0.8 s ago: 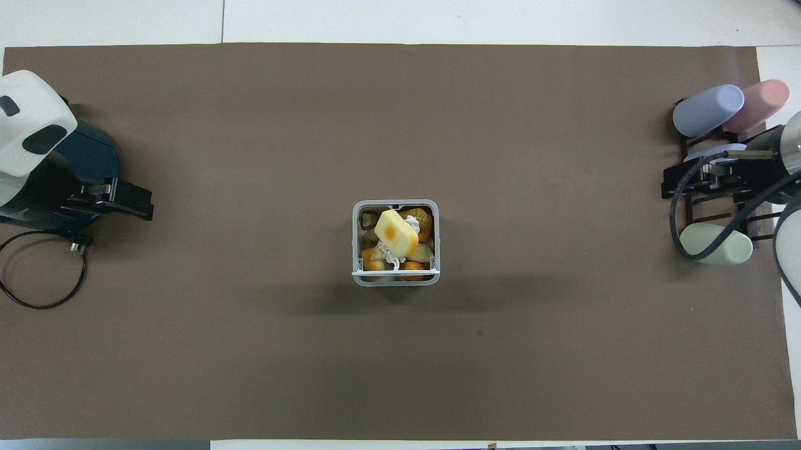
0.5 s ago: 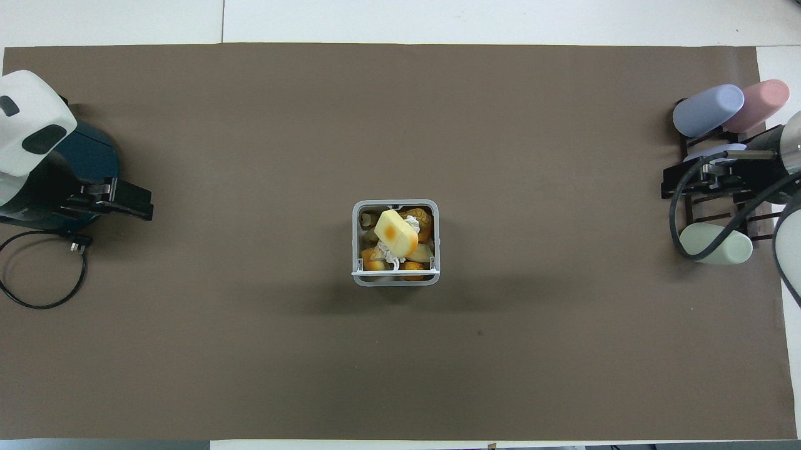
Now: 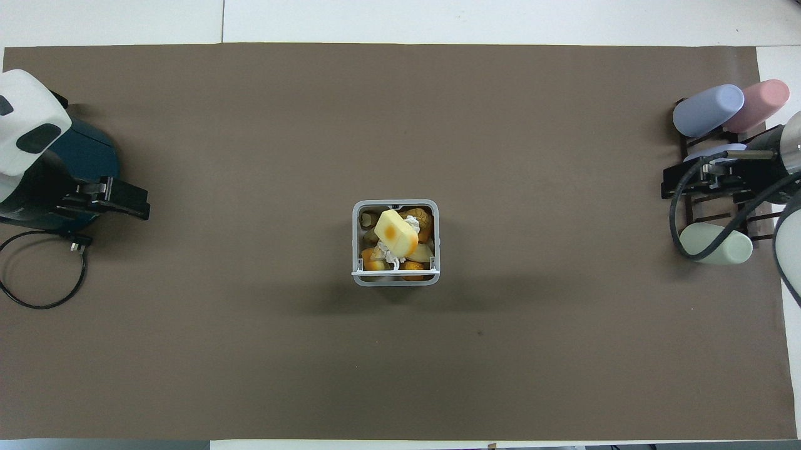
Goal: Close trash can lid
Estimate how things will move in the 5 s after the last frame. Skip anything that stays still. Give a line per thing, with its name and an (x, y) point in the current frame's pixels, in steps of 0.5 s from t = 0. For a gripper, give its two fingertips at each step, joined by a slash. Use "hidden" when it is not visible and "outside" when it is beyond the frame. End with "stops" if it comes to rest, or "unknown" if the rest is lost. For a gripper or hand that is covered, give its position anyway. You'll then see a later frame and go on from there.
white trash can lid: (396, 274) (396, 274) (396, 274) (396, 274) (396, 268) (396, 257) (396, 247) stops
robot's left gripper: (142, 211)/(75, 211) (208, 226)/(154, 223) (310, 283)/(310, 283) (379, 306)/(378, 306) (388, 279)/(387, 278) (383, 249)/(382, 249) (387, 229)/(386, 229) (386, 218)/(385, 218) (388, 215)/(387, 215) stops

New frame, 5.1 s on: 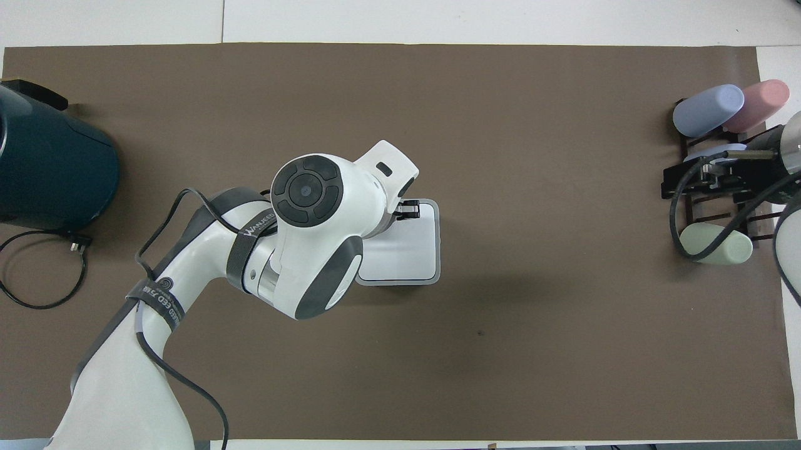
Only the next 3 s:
robot's left gripper: (390, 213)/(390, 213) (384, 207)/(383, 207) (281, 190)/(281, 190) (167, 202)/(123, 203) (141, 235)/(74, 232) (116, 232)/(47, 232) (90, 234)/(21, 238)

